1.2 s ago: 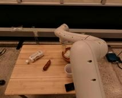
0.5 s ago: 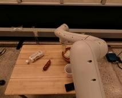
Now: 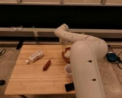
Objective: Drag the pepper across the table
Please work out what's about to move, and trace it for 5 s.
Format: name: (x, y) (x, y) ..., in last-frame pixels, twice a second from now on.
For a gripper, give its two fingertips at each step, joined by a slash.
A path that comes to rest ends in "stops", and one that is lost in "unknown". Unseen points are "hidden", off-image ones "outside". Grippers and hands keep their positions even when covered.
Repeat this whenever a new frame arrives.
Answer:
robot's right gripper: (63, 52)/(66, 42) (63, 52)/(66, 42) (63, 52)/(66, 42) (56, 53)/(55, 43) (54, 59)/(49, 49) (52, 68)/(45, 58) (49, 74)/(41, 65) (47, 74)/(38, 66) (46, 74)/(37, 67) (46, 74)/(38, 68) (44, 73)/(41, 71)

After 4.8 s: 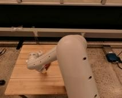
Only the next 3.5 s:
dark red pepper: (47, 66) (47, 66) (46, 67) (44, 70) (43, 73) (42, 79) (41, 84) (42, 87)
robot's right gripper: (45, 74)/(40, 70) (42, 72)/(42, 71) (41, 72)/(41, 72) (40, 75)/(39, 74) (38, 79)/(38, 78) (39, 84)/(37, 83) (42, 91)/(33, 87) (44, 95)/(31, 89)

